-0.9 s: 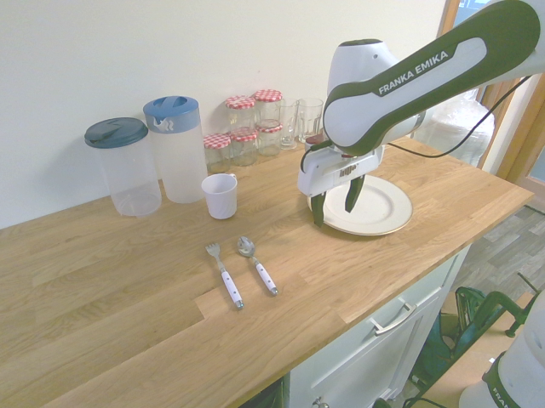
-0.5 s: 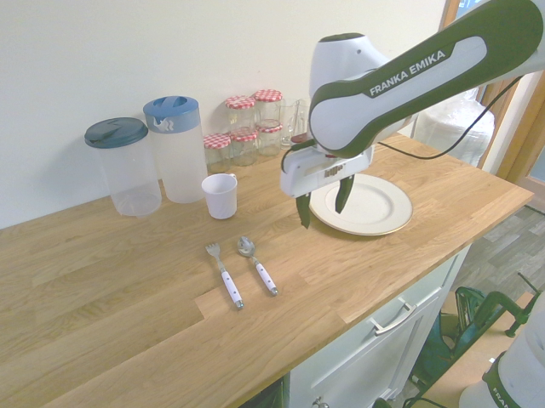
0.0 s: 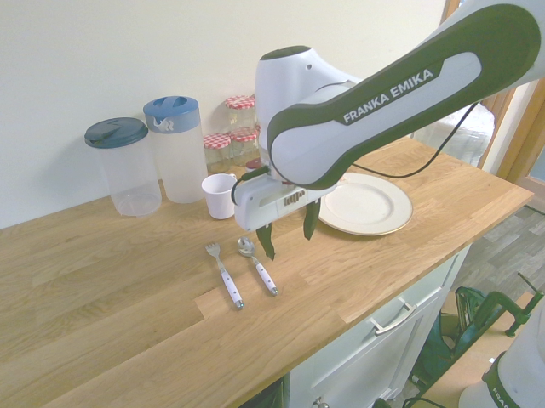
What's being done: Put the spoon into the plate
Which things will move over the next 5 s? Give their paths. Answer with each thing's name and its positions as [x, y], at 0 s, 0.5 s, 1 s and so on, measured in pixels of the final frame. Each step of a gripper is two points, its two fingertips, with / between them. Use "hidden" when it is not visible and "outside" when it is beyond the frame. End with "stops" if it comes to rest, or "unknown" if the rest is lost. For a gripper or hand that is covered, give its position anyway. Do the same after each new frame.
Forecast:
spoon with white handle: [257, 264] [257, 264] [257, 264] [257, 264] [257, 263] [257, 262] [259, 243] [311, 195] [351, 185] [367, 190] [364, 194]
gripper: [309, 230]/[276, 248] [291, 257]/[257, 277] [284, 263]/[250, 282] [278, 264]/[246, 282] [273, 267]/[252, 278] [264, 270]/[259, 273] [268, 249]/[266, 250] [312, 195]/[310, 195] [365, 186]/[364, 186] [376, 196]/[374, 196] [373, 199]/[371, 199]

